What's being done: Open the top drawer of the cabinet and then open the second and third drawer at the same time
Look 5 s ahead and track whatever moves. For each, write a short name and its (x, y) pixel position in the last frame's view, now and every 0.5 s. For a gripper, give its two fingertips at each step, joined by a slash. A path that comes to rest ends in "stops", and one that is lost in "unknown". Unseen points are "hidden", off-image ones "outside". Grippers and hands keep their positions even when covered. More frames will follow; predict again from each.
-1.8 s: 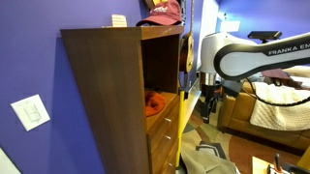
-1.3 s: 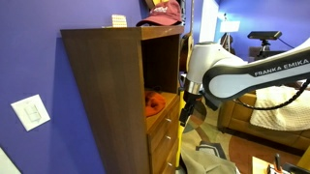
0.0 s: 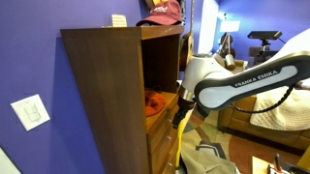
gripper: (182, 117)/(176, 127) (181, 117)/(175, 127) (178, 117)/(172, 127) (175, 120)/(171, 125) (172, 122)/(172, 123) (173, 122)/(173, 123) (185, 123)/(185, 124) (187, 115)/(183, 122) (184, 117)/(178, 128) (176, 118)/(170, 126) (170, 122)/(168, 124)

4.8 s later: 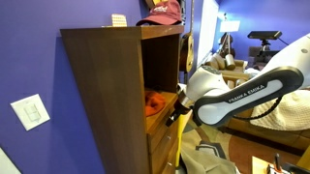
shallow wooden drawer with organizer tray: (163, 122) (163, 122) (163, 123) (165, 125) (168, 126) (170, 127) (171, 128) stops
gripper: (171, 121)/(167, 125) (170, 122)/(169, 123) (172, 122)/(171, 124) (180, 124)/(179, 126) (186, 126)/(186, 128) (191, 127)/(191, 129) (194, 127)/(192, 130) (200, 121)/(196, 130) (204, 110)/(198, 121) (210, 95)/(202, 103) (213, 97)/(203, 102)

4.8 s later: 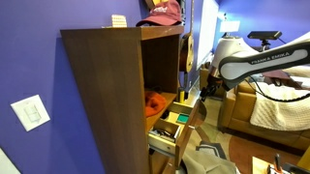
gripper: (212, 95)/(203, 100) (214, 104)/(204, 106) (217, 114)/(206, 115) (213, 116)/(203, 116) (208, 117)/(199, 116) (201, 118)/(193, 117) (196, 116)/(188, 113) (192, 116)/(185, 111) (189, 119)/(182, 114) (187, 120)/(180, 114) (185, 121)/(177, 113)

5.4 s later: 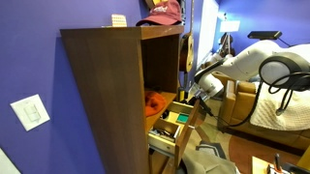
deep wooden drawer with metal knob: (163, 144) (163, 144) (164, 145) (165, 148) (166, 150) (167, 150) (167, 150) (167, 150) (167, 150) (168, 151) (169, 152)
deep wooden drawer with metal knob: (168, 166) (168, 166) (170, 167) (173, 168) (176, 169) (176, 169) (176, 169) (176, 169) (176, 169) (177, 170) (179, 170)
gripper: (184, 122)/(177, 114) (184, 121)/(177, 114) (188, 120)/(179, 114) (192, 120)/(183, 116) (195, 122)/(186, 118) (197, 121)/(187, 117) (201, 124)/(190, 120) (195, 130)/(184, 123) (193, 135)/(182, 128) (196, 136)/(185, 129) (199, 136)/(187, 130)

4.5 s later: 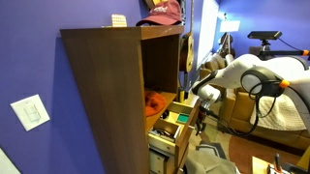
deep wooden drawer with metal knob: (168, 151) (169, 152) (171, 153) (172, 154) stops
gripper: (196, 136)/(185, 129) (199, 136)/(187, 130) (201, 136)/(189, 131) (204, 137)/(192, 132) (205, 132)/(193, 128) (206, 121)/(194, 117) (214, 110)/(203, 108) (221, 102)/(211, 100) (227, 102)/(217, 99) (233, 99)/(223, 96) (236, 101)/(225, 97)

